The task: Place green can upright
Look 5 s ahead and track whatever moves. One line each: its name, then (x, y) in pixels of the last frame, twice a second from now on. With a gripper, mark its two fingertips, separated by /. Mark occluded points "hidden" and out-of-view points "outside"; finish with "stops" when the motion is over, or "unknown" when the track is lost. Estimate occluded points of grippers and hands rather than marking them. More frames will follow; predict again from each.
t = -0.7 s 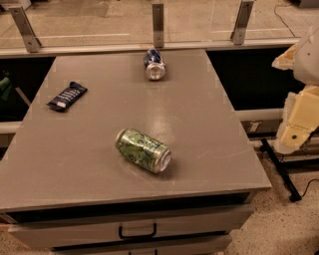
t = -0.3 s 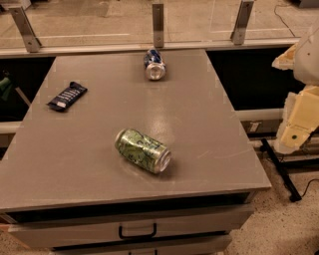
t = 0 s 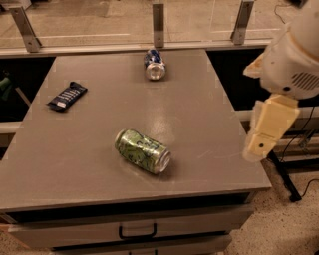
green can: (143, 151) (143, 151) (143, 151) (143, 151) (143, 151) (142, 149) (137, 133) (132, 110) (131, 98) (132, 94) (133, 96)
robot gripper: (251, 157)/(245, 73) (190, 165)/(195, 85) (154, 170)/(166, 95) (131, 175)/(147, 104) (108, 179)/(129, 113) (113, 164)/(127, 127) (108, 141)/(120, 114) (98, 116)/(111, 89) (96, 99)/(107, 74) (100, 92)/(107, 68) (102, 94)/(108, 69)

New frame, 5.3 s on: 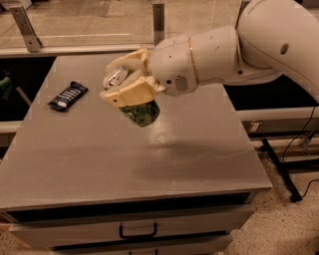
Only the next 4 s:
green can: (132, 96) (134, 102) (140, 110) (142, 116) (145, 123) (149, 124) (152, 123) stops
robot gripper: (102, 95)/(107, 69) (109, 101)/(113, 74) (119, 110)/(122, 83) (124, 115)/(126, 90) (128, 121)/(130, 97) (137, 131)/(139, 92) (155, 148)/(158, 79) (188, 127)/(196, 52) (239, 85)/(258, 0)

